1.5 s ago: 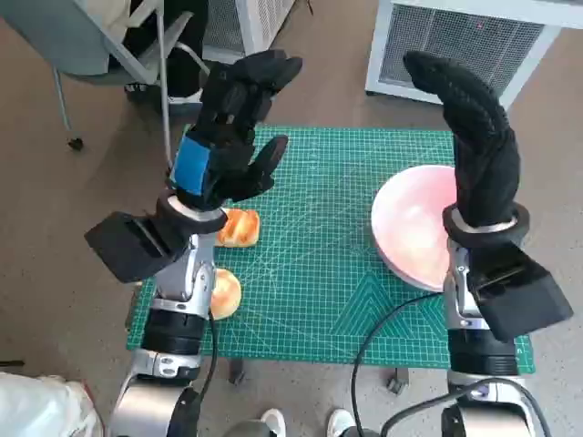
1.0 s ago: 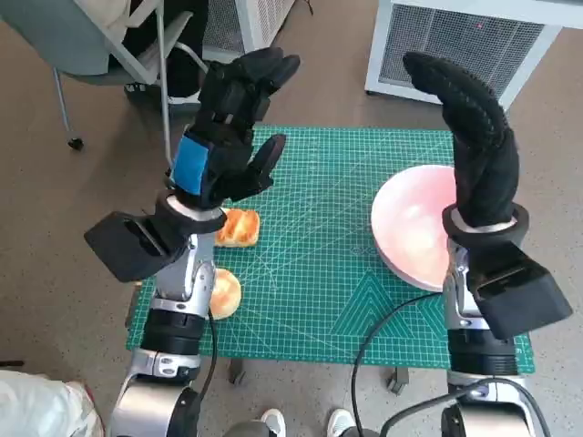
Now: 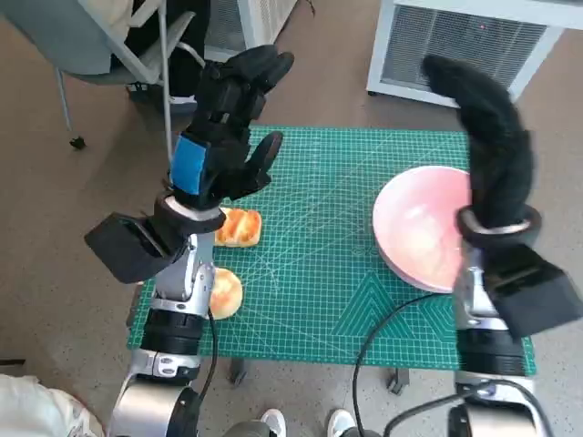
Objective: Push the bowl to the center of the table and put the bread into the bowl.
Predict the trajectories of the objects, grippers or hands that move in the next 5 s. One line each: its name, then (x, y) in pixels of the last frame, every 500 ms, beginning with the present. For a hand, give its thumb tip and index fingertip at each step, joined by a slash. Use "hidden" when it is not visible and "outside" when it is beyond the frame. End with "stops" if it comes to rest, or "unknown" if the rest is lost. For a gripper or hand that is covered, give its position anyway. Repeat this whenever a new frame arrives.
pink bowl: (441, 227) (441, 227) (441, 227) (441, 227) (441, 227) (432, 220) (409, 215) (379, 214) (361, 214) (356, 214) (352, 214)
hand on the left: (278, 134)/(291, 56) (272, 131)/(286, 56) (266, 128)/(281, 55) (261, 125)/(277, 53) (257, 122)/(272, 50) (251, 123)/(266, 49) (237, 128)/(251, 56) (220, 133)/(232, 61) (207, 133)/(217, 62) (205, 136)/(212, 66) (202, 140)/(206, 71)
hand on the right: (499, 117)/(425, 60) (534, 144)/(490, 109) (569, 171)/(554, 158) (581, 192)/(572, 178) (580, 202)/(547, 186) (554, 188)/(516, 177) (527, 176)/(488, 167) (492, 163)/(455, 156) (473, 149)/(436, 143) (485, 115)/(441, 97) (496, 81)/(446, 52)

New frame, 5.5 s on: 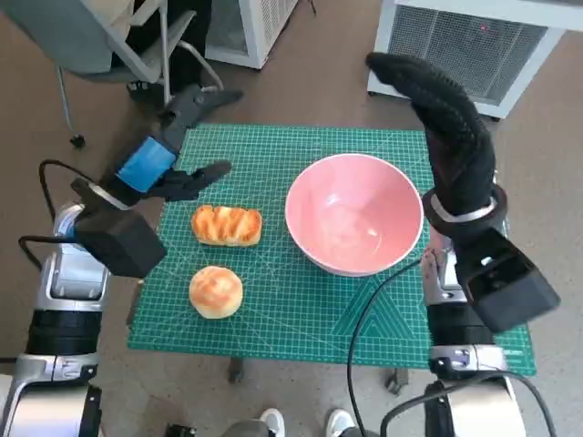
long ridged bread: (224, 227) (224, 227) (224, 227) (224, 227) (224, 227) (224, 227) (224, 227) (224, 227) (224, 225) (237, 189) (252, 144)
hand on the left: (228, 166)/(240, 95) (236, 198)/(258, 128) (223, 231)/(260, 165) (213, 237)/(251, 173) (213, 237)/(250, 175) (221, 245)/(253, 187) (228, 251)/(258, 199) (228, 251)/(257, 205) (228, 248)/(255, 206) (239, 213)/(268, 168) (253, 170)/(285, 120)
hand on the right: (455, 118)/(370, 59) (465, 132)/(372, 71) (465, 132)/(372, 71) (467, 129)/(376, 68) (467, 129)/(376, 68) (467, 129)/(377, 68) (468, 131)/(378, 70) (469, 133)/(379, 72) (469, 134)/(378, 74) (472, 133)/(381, 73) (475, 133)/(385, 71)

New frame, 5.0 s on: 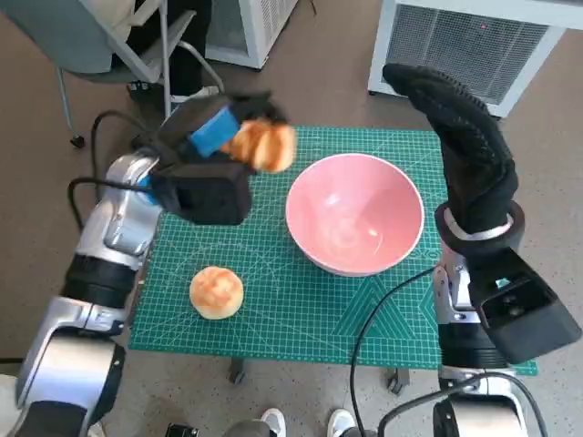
long ridged bread: (252, 144) (321, 142) (342, 170) (352, 204) (355, 225) (354, 223) (352, 229) stops
hand on the left: (253, 170)/(285, 120) (315, 171)/(359, 122) (337, 195)/(379, 152) (348, 225)/(386, 190) (348, 237)/(396, 183) (321, 218)/(381, 152) (245, 218)/(304, 143) (198, 259)/(253, 187) (186, 285)/(237, 217) (197, 299)/(244, 237) (208, 314)/(252, 257)
hand on the right: (475, 133)/(385, 71) (475, 134)/(385, 73) (480, 138)/(391, 76) (485, 143)/(399, 80) (490, 142)/(405, 77) (491, 141)/(406, 76) (489, 142)/(403, 77) (487, 143)/(401, 79) stops

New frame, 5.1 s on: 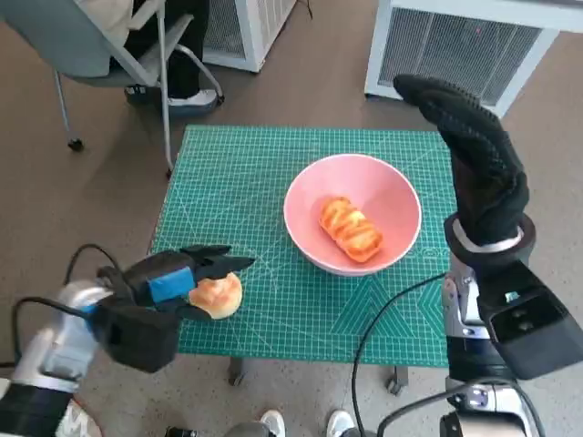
round bread bun: (214, 293) (215, 283) (208, 279) (202, 265) (250, 178) (321, 160) (357, 166) (362, 195) (370, 216) (382, 217) (382, 217)
hand on the left: (210, 317)/(253, 261) (217, 304)/(250, 267) (212, 300)/(238, 269) (208, 287)/(232, 256) (253, 203)/(281, 163) (322, 188)/(355, 149) (357, 192)/(392, 159) (359, 210)/(403, 169) (360, 205)/(406, 142) (357, 159)/(384, 68) (338, 114)/(347, 15)
hand on the right: (486, 145)/(397, 82) (486, 145)/(396, 82) (487, 145)/(397, 82) (487, 145)/(397, 82) (486, 144)/(394, 81) (487, 143)/(396, 80) (492, 143)/(403, 79) (499, 144)/(410, 80) (505, 144)/(418, 79) (514, 138)/(428, 68) (540, 127)/(441, 45)

